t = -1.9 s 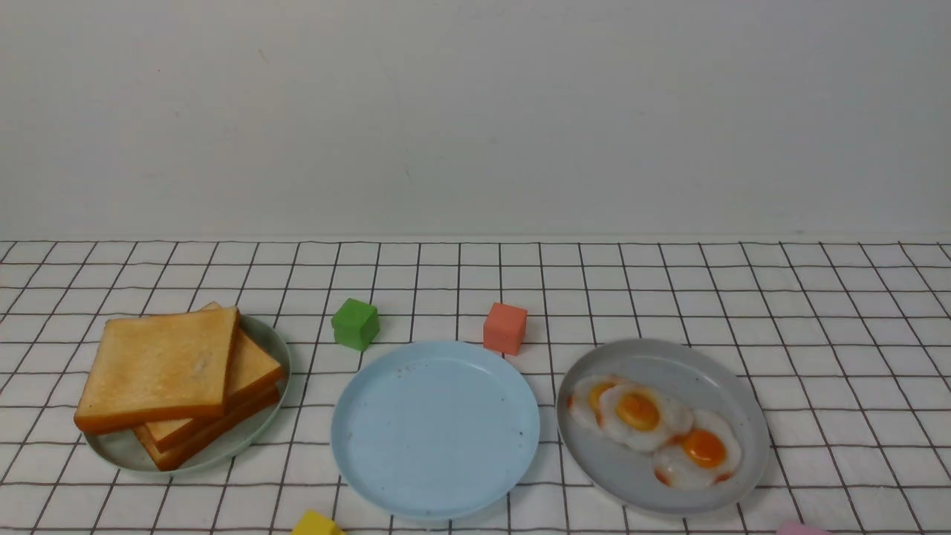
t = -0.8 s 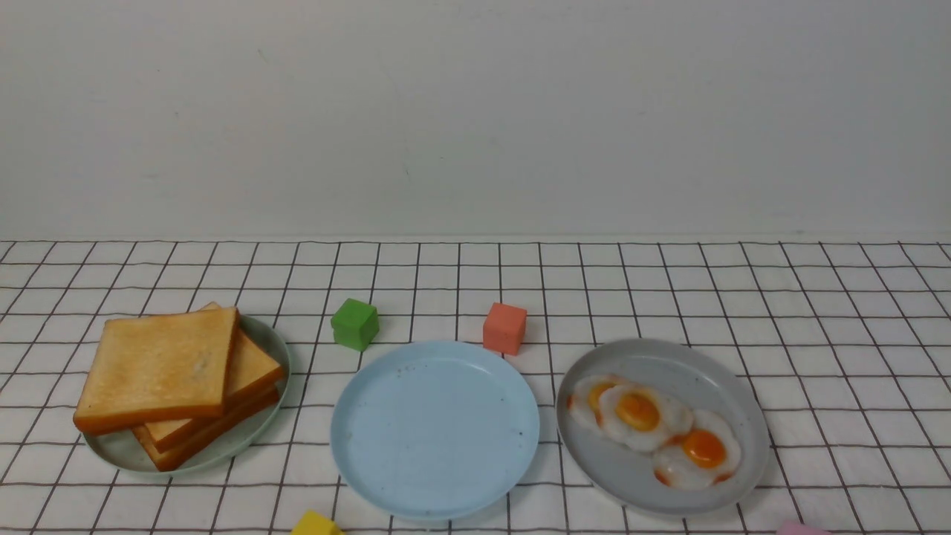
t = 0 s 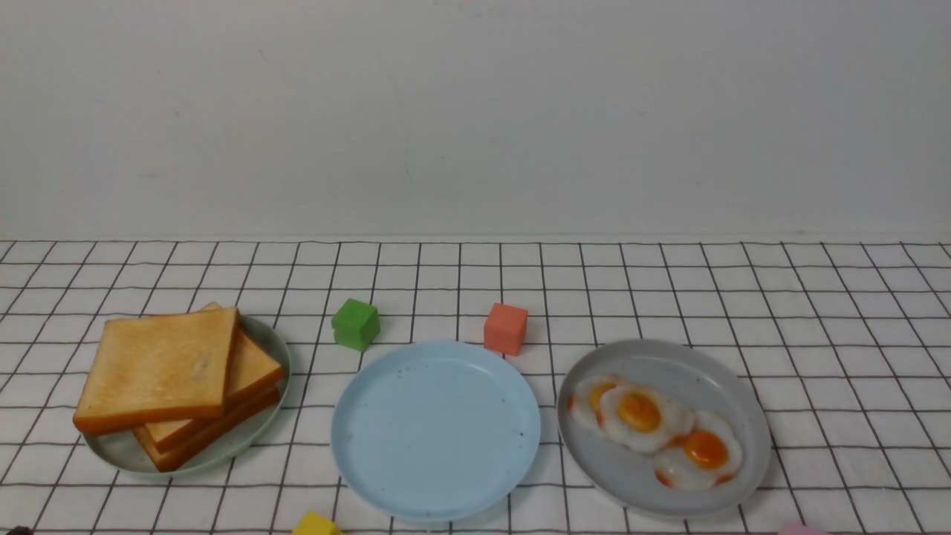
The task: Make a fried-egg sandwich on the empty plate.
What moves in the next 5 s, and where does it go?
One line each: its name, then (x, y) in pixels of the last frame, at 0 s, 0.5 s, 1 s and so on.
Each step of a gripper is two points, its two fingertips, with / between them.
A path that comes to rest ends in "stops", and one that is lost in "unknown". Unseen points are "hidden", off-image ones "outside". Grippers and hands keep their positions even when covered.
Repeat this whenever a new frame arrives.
toast slice: (159, 369) (159, 369) (159, 369) (159, 369) (159, 369) (159, 369) (159, 370) (134, 305) (295, 282) (425, 362) (434, 404)
robot's left gripper: outside outside outside (75, 315)/(109, 296) (24, 324)/(52, 302) (52, 353)/(85, 329) (96, 389)/(121, 368) (79, 337)/(94, 326) (224, 252)/(237, 243) (399, 372)/(415, 366) (381, 394)/(397, 386)
robot's right gripper: outside outside outside (779, 386)/(810, 382) (761, 412)/(791, 404) (761, 412)/(791, 404) (762, 417)/(792, 409) (766, 433)/(795, 424) (765, 425)/(795, 416) (781, 410)/(810, 399) (779, 402)/(809, 391)

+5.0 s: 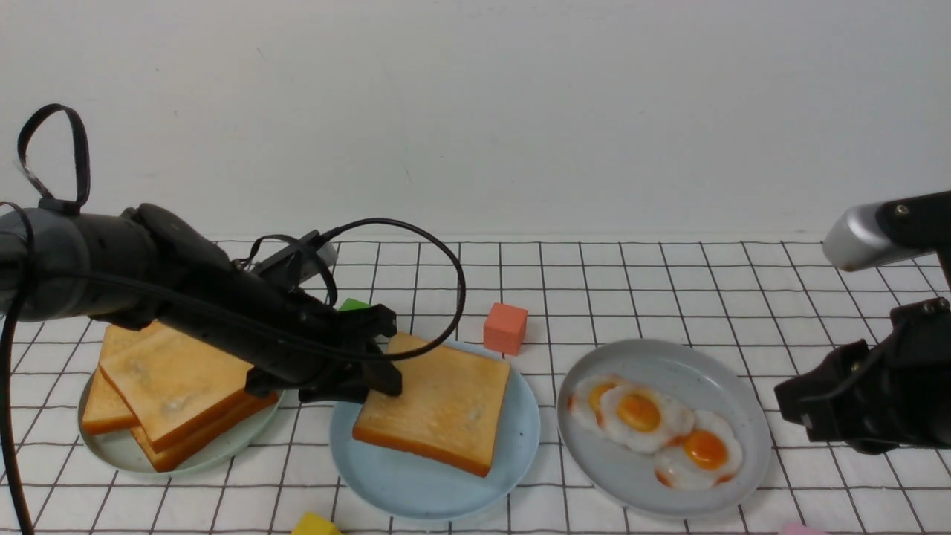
toast slice: (434, 404) (440, 416) (438, 423) stops
fried egg: (643, 416) (643, 416) (643, 416) (643, 416) (643, 416) (635, 421) (635, 421) (635, 421) (635, 421) (634, 428) (633, 435)
robot's left gripper: (381, 394)/(397, 386) (379, 409)/(405, 397) (305, 328)/(359, 330) (342, 360)/(342, 360) (327, 384)/(327, 384) (326, 385)/(326, 385) (326, 386)/(326, 386) (325, 388)/(326, 389) (321, 390)/(324, 392) (319, 390)/(323, 394) (297, 404)/(302, 408)
robot's right gripper: (779, 402)/(809, 391) (769, 395)/(799, 385) (742, 365)/(785, 357) (715, 388)/(762, 379) (653, 386)/(688, 373) (638, 415)/(664, 404) (674, 398)/(674, 398) (631, 384)/(635, 365) (631, 398)/(635, 378) (629, 403)/(629, 402) (634, 377)/(634, 377)

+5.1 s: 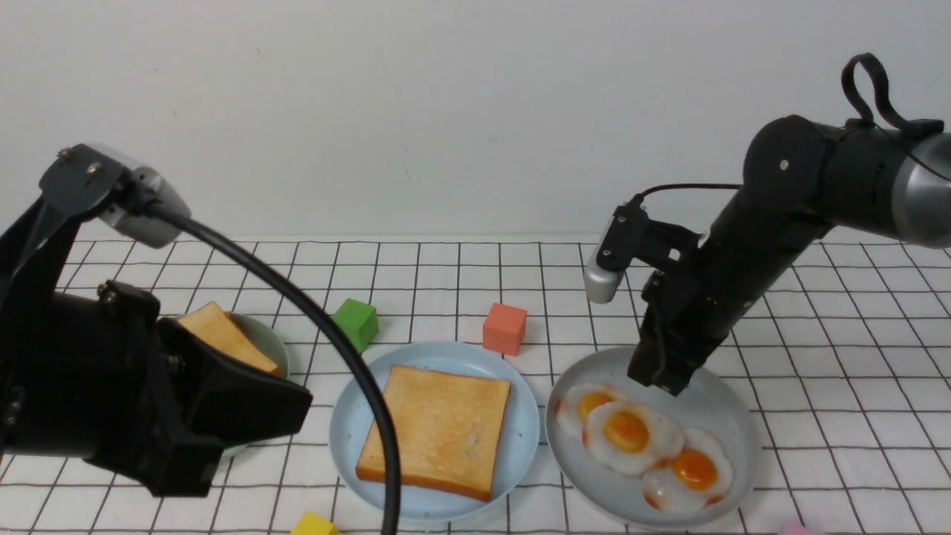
fried egg: (633, 437) (633, 437) (633, 437) (633, 437) (632, 438) (588, 418) (533, 393) (485, 376) (463, 393) (442, 409) (434, 416)
robot's left gripper: (297, 404)/(302, 409) (296, 411)/(303, 417) (295, 413)/(303, 420) (295, 424)/(304, 433) (294, 425)/(305, 435) (293, 426)/(305, 437) (293, 423)/(306, 435) (292, 415)/(306, 428) (242, 419)/(262, 429) (143, 367)/(170, 360) (102, 392)/(145, 352)
robot's right gripper: (636, 375)/(636, 375) (621, 415)/(636, 390) (613, 405)/(637, 370) (636, 404)/(636, 378) (628, 416)/(629, 394) (631, 410)/(631, 408) (615, 374)/(615, 372) (476, 354)/(477, 352) (447, 382)/(451, 374) (496, 282)/(513, 242) (545, 286)/(563, 227)

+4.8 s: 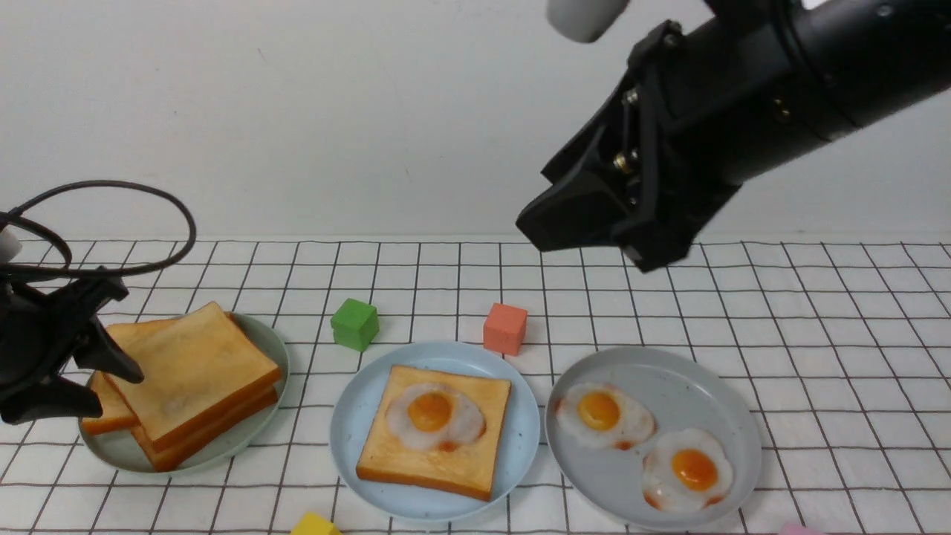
toast slice: (190, 376) (190, 376) (193, 373) (339, 331) (432, 406) stops
robot's left gripper: (101, 400)/(138, 371) (117, 405)/(157, 366) (140, 393)/(154, 380) (278, 317)/(291, 314) (390, 384)/(401, 382) (386, 388)/(405, 385) (332, 359)/(384, 355) (185, 421)/(191, 421) outside outside outside
robot's right gripper: (535, 233)/(557, 183) (541, 333)/(557, 273) (538, 337)/(554, 276) (543, 341)/(562, 284) (577, 371)/(597, 316) (617, 392)/(646, 348) (653, 392)/(673, 365) (765, 506)/(765, 506) outside stops

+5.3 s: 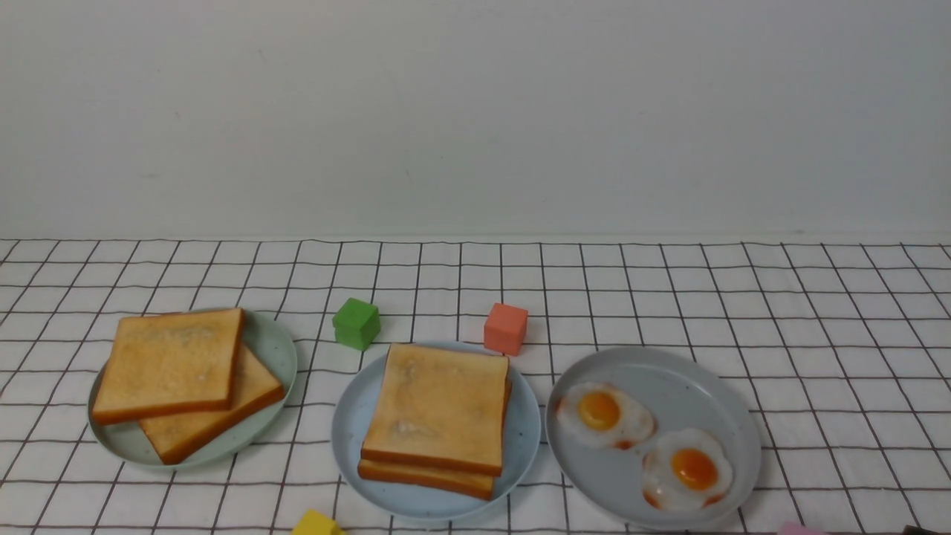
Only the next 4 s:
robot's right gripper: outside outside outside outside outside/(929, 529) outside outside outside outside

